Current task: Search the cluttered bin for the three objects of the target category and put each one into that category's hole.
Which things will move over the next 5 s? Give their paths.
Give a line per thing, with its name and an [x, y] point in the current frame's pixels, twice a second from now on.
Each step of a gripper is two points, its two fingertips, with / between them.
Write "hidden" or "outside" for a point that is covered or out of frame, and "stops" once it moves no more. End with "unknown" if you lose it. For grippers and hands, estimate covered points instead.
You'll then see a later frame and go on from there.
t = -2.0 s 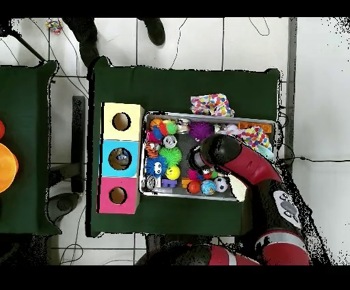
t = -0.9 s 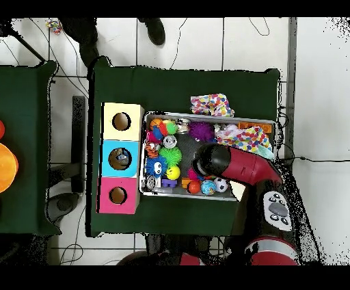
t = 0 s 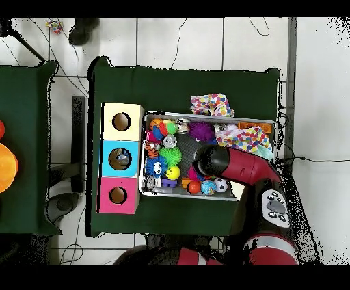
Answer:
gripper: [214, 158]/[220, 166] [212, 158]/[218, 166] [207, 155]/[213, 163] [202, 153]/[208, 161] [198, 150]/[205, 158] [195, 155]/[202, 163] [197, 159]/[204, 166] [204, 164]/[210, 171] [206, 164]/[212, 172] [208, 166]/[215, 173] [207, 169]/[213, 176]

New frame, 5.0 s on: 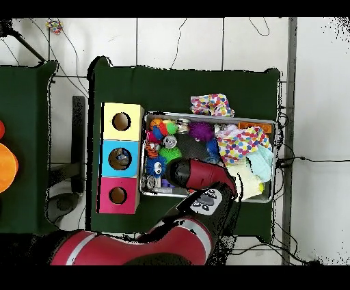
polka-dot cloth: [238, 143] [238, 143] [239, 140] [237, 131] [230, 124] [231, 124] stops
purple spiky ball: [201, 131] [201, 131] [201, 131] [201, 133] [197, 139] stops
crushed silver can: [220, 129] [220, 129] [220, 129] [217, 129] [208, 129] stops
gripper: [207, 169]/[213, 176] [212, 169]/[217, 177] [216, 164]/[221, 172] [226, 152]/[231, 161] [230, 149]/[235, 158] [227, 151]/[229, 153] [224, 160]/[224, 160] [213, 167]/[213, 167] [198, 176]/[198, 176] [223, 143]/[223, 143] [248, 126]/[248, 126]

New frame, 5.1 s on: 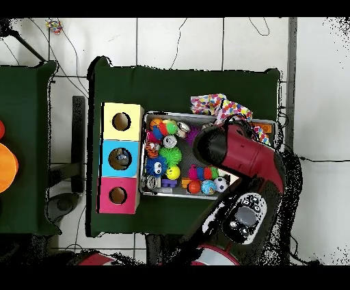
polka-dot cloth: [232, 123] [232, 123] [232, 123] [232, 123] [232, 123] [231, 123] [227, 126] [221, 129] [215, 133] [200, 144] [189, 160]
purple spiky ball: [197, 138] [197, 138] [197, 138] [197, 138] [197, 138] [197, 138] [197, 138] [196, 139] [196, 141] [190, 142] [187, 144]
gripper: [252, 125]/[252, 125] [273, 128]/[273, 128] [278, 130]/[278, 130] [269, 128]/[269, 128] [261, 125]/[261, 125] [252, 126]/[252, 126] [242, 126]/[242, 126] [234, 126]/[234, 126] [221, 133]/[221, 133] [203, 151]/[203, 151] [189, 169]/[189, 169]

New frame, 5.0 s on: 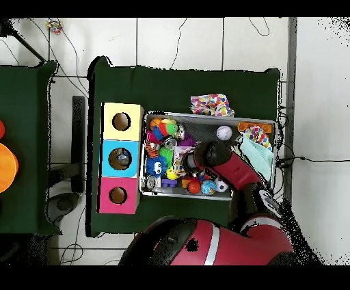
polka-dot cloth: [189, 160] [184, 167] stops
gripper: [189, 169]/[189, 169] [187, 173]/[187, 173] [193, 166]/[193, 166] [208, 150]/[208, 150] [226, 134]/[226, 134] [231, 127]/[231, 127] [234, 125]/[239, 134] [240, 128]/[246, 138] [235, 129]/[241, 139] [222, 129]/[230, 137] [219, 132]/[229, 136]

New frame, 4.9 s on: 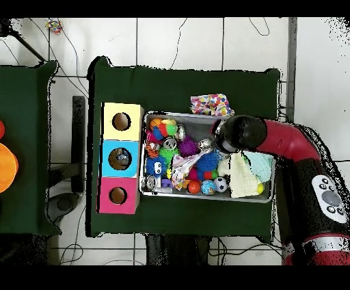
red-orange ball: [194, 187] [194, 187] [194, 187] [194, 187] [194, 187] [194, 187] [193, 187] [193, 187] [193, 187] [193, 187] [184, 186]
gripper: [219, 130]/[229, 136] [218, 138]/[228, 141] [215, 147]/[225, 149] [217, 150]/[227, 152] [217, 150]/[227, 151] [219, 153]/[229, 154] [219, 164]/[229, 166] [219, 165]/[229, 166] [219, 164]/[229, 166] [222, 162]/[227, 163] [224, 159]/[224, 159]

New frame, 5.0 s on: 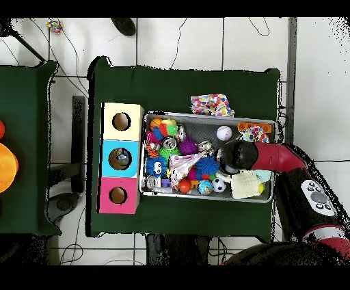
cream towel: [243, 177] [243, 177] [243, 177] [243, 177] [243, 177] [243, 177] [243, 177] [241, 177] [238, 178] [233, 178] [233, 178]
gripper: [224, 158]/[224, 158] [229, 158]/[229, 158] [237, 161]/[237, 161] [236, 167]/[236, 167] [229, 172]/[239, 174] [227, 173]/[237, 175] [227, 176]/[237, 179] [226, 179]/[235, 181] [217, 176]/[227, 178] [212, 169]/[222, 171] [216, 165]/[227, 167]

